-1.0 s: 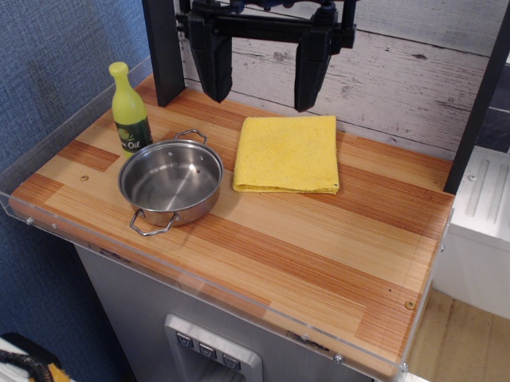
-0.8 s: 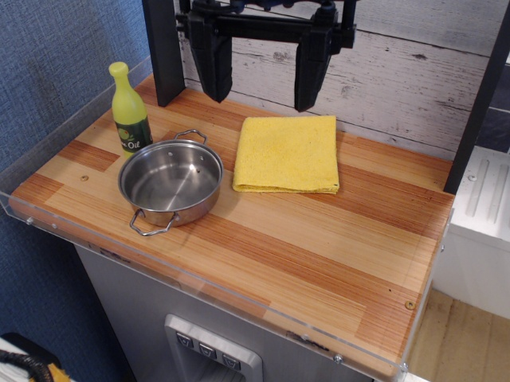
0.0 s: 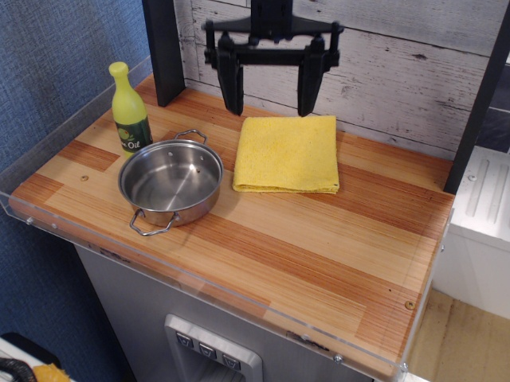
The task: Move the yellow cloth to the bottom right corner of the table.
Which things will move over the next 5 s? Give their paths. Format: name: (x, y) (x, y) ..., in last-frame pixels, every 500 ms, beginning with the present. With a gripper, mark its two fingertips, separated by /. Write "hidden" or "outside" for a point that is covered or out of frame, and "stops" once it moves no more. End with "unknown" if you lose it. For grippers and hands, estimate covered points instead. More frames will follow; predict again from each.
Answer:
yellow cloth: (288, 154) (288, 154) (288, 154) (289, 158) (290, 164) (308, 209) (315, 233) (322, 244) (323, 255) stops
black robot gripper: (237, 114)/(304, 115) (250, 138)/(293, 137) (273, 155)/(283, 155) (276, 164)/(285, 164) (279, 177)/(288, 177) (295, 220)/(305, 221) (300, 246)/(311, 247) (306, 259)/(316, 260) (304, 269)/(315, 271) (289, 234)/(338, 235) (269, 196)/(340, 198)

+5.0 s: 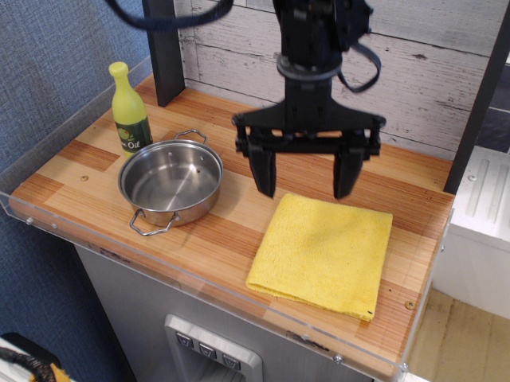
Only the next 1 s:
black robot gripper: (269, 196)/(340, 198) (236, 142)/(307, 141) (203, 88)/(273, 84)

